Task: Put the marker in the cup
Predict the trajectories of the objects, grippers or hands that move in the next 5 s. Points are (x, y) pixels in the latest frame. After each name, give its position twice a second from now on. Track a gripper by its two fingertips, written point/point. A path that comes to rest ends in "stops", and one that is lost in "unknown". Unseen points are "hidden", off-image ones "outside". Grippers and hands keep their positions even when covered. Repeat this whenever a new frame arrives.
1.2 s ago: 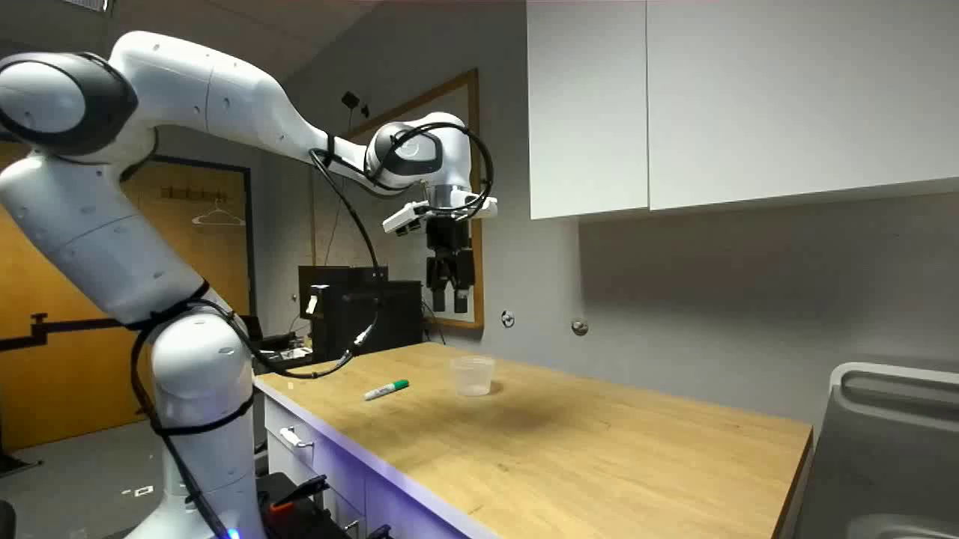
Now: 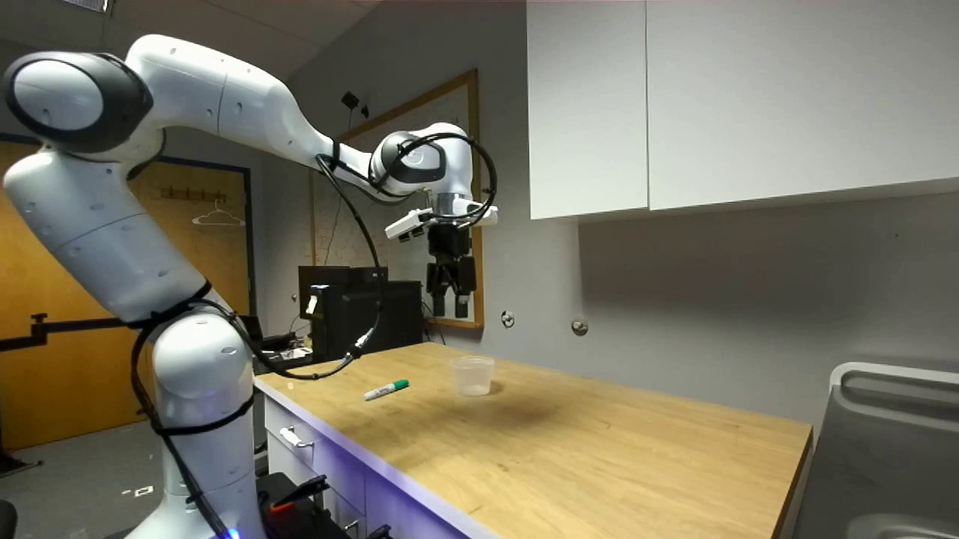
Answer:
green-capped marker: (387, 389) (387, 389) (387, 389) (387, 389) (387, 389) (387, 389) (387, 389) (387, 389) (387, 389) (397, 380) (420, 339)
gripper: (462, 316)/(441, 315) (467, 326)/(445, 327) (457, 327)/(436, 329) (451, 339)/(428, 339) (437, 356)/(410, 355) (416, 353)/(389, 352) (416, 369)/(386, 366) (402, 382)/(375, 379) (394, 388)/(383, 387) (400, 382)/(395, 382) (424, 336)/(419, 338)

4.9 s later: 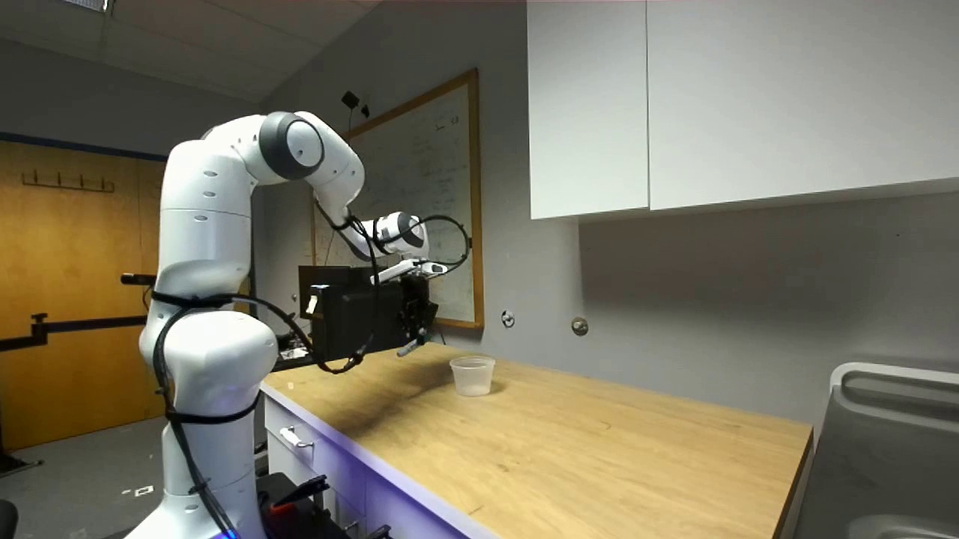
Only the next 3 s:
green-capped marker: (415, 343) (453, 312) (480, 317) (488, 328) (493, 338) (497, 345) (498, 349)
gripper: (421, 343)/(416, 345) (459, 309)/(454, 310) (489, 316)/(486, 316) (490, 327)/(487, 326) (498, 337)/(495, 337) (501, 344)/(498, 344) (500, 347)/(493, 346)

